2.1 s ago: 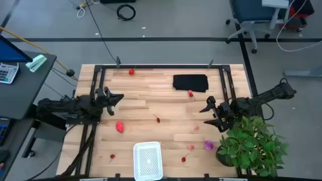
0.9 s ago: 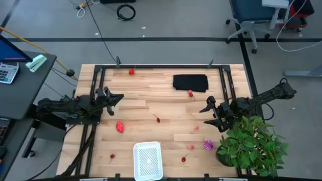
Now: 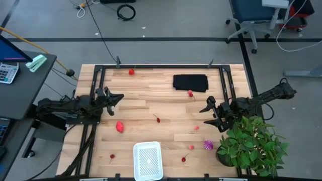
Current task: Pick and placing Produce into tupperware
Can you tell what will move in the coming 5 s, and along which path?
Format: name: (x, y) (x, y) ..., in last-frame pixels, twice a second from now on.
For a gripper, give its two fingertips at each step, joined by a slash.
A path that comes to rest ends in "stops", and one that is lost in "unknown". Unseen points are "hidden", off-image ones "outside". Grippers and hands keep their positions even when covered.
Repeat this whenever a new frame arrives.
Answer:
robot's left gripper: (124, 95)/(124, 96) (124, 95)/(124, 96) (124, 95)/(124, 96) (124, 95)/(124, 96) (124, 95)/(124, 96) (121, 92)/(121, 93) (112, 83)/(113, 88) (114, 85)/(115, 89) stops
robot's right gripper: (203, 122)/(199, 112) (203, 122)/(199, 112) (203, 122)/(199, 112) (203, 122)/(199, 112) (204, 122)/(200, 111) (200, 109)/(199, 98) (186, 102)/(191, 94) (188, 99)/(194, 92) stops

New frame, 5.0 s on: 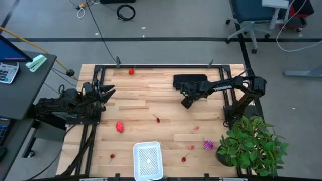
dark red cherry: hidden hidden hidden (170, 112) (163, 126) hidden hidden hidden (141, 156) stops
robot's left gripper: (115, 86)/(116, 90) (115, 86)/(116, 90) (115, 86)/(116, 90) (115, 86)/(116, 90) (115, 87)/(116, 91) (118, 90)/(118, 93) stops
robot's right gripper: (189, 98)/(192, 94) (189, 98)/(191, 96) (177, 99)/(178, 97) (168, 115)/(169, 112) (160, 129)/(161, 126) (155, 151)/(155, 147) (150, 159)/(149, 156) (150, 161)/(149, 156) (150, 154)/(148, 147) (179, 130)/(182, 124) (191, 129)/(195, 125)

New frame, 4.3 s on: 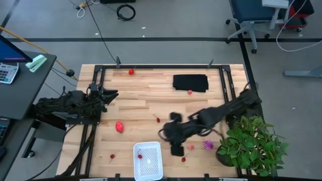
pink cherry: hidden hidden hidden hidden hidden hidden hidden (152, 138) (150, 148) (151, 158) (152, 160)
robot's right gripper: (166, 141)/(166, 134) (188, 129)/(191, 124) (193, 132)/(197, 129) (195, 128)/(200, 124) (194, 129)/(199, 125) (193, 128)/(196, 126) (179, 129)/(180, 126) (151, 138)/(151, 134) (149, 153)/(148, 148) (151, 158)/(149, 152) (152, 149)/(150, 141)

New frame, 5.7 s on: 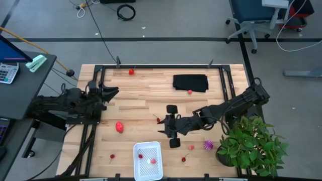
robot's left gripper: (119, 88)/(119, 91) (122, 66)/(124, 69) (131, 62)/(133, 64) (137, 65)/(139, 67) (135, 64)/(139, 67) (134, 65)/(137, 67) (133, 65)/(137, 67) (133, 65)/(137, 67) (133, 66)/(137, 67) stops
robot's right gripper: (158, 130)/(157, 124) (159, 123)/(159, 116) (161, 122)/(162, 116) (163, 118)/(164, 112) stops

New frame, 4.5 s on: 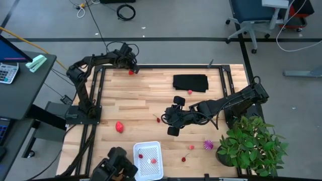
small round red fruit: (131, 72) (131, 72) (130, 72) (129, 71) (127, 73) (134, 103) hidden hidden hidden hidden hidden
robot's left gripper: (134, 67)/(137, 68) (136, 67)/(138, 68) (135, 68)/(136, 68) (135, 68)/(135, 68) (134, 65)/(134, 65) (144, 100)/(144, 100) (147, 144)/(147, 144) (156, 155)/(156, 155) (155, 154)/(155, 155) (155, 153)/(155, 156) (151, 153)/(151, 155)

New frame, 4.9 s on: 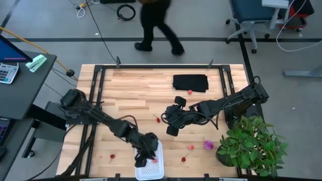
robot's left gripper: (155, 157)/(154, 160) (126, 135)/(125, 138) (116, 129)/(115, 132) (117, 127)/(113, 135) (122, 123)/(118, 130) (121, 123)/(116, 130) (121, 123)/(117, 130) (127, 126)/(124, 133) (142, 135)/(138, 143) (152, 155)/(147, 164) (152, 158)/(148, 166)

